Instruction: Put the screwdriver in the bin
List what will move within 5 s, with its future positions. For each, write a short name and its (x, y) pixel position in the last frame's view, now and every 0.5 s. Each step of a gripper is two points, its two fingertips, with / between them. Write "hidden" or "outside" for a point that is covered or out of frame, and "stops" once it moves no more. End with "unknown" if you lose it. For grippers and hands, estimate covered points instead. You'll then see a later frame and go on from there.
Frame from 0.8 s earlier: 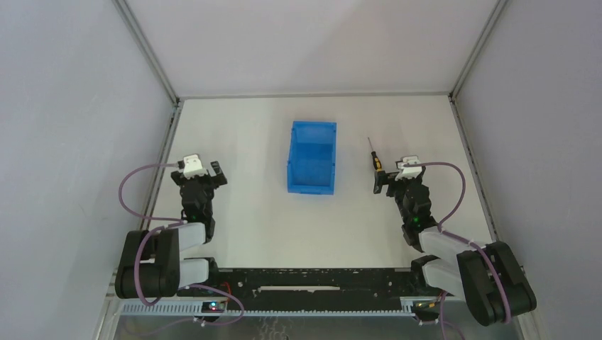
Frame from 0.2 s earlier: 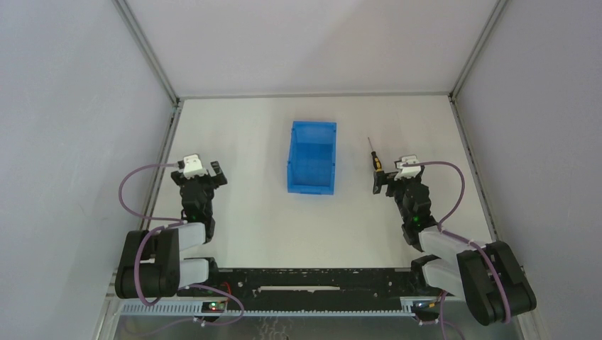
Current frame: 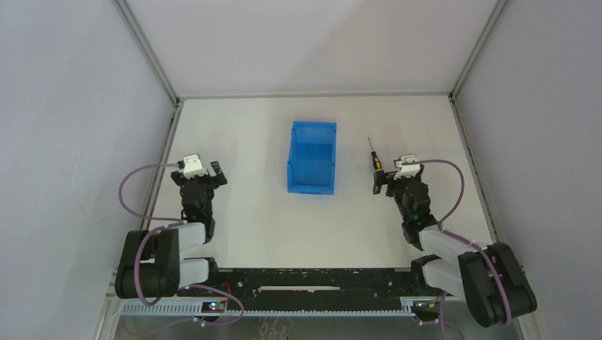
yellow and black screwdriver: (374, 155) (374, 155) (374, 155) (374, 155) (374, 155) (374, 155) (374, 155) (374, 155) (375, 155) (376, 153) (382, 129)
right gripper: (376, 193)/(407, 193) (384, 164)/(419, 165) (394, 145)/(431, 146) (396, 141)/(435, 141) (387, 138)/(422, 139) (373, 145)/(403, 146) (367, 154)/(394, 154) (369, 159)/(384, 158) (372, 159)/(381, 158) (375, 157)/(380, 156) (381, 137)/(387, 137)

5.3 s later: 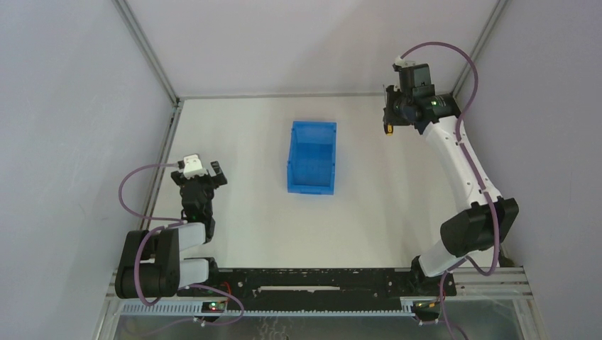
yellow and black screwdriver: (387, 112) (368, 118) (325, 125) (314, 134) (312, 156) (309, 166) stops
right gripper: (385, 122)/(391, 121) (367, 128)/(373, 127) (325, 134)/(332, 132) (313, 143)/(319, 141) (311, 160)/(317, 158) (306, 168)/(314, 167) (300, 168)/(316, 167) (298, 155)/(325, 154) (298, 133)/(332, 133) (314, 128)/(350, 127) (367, 131)/(404, 131)

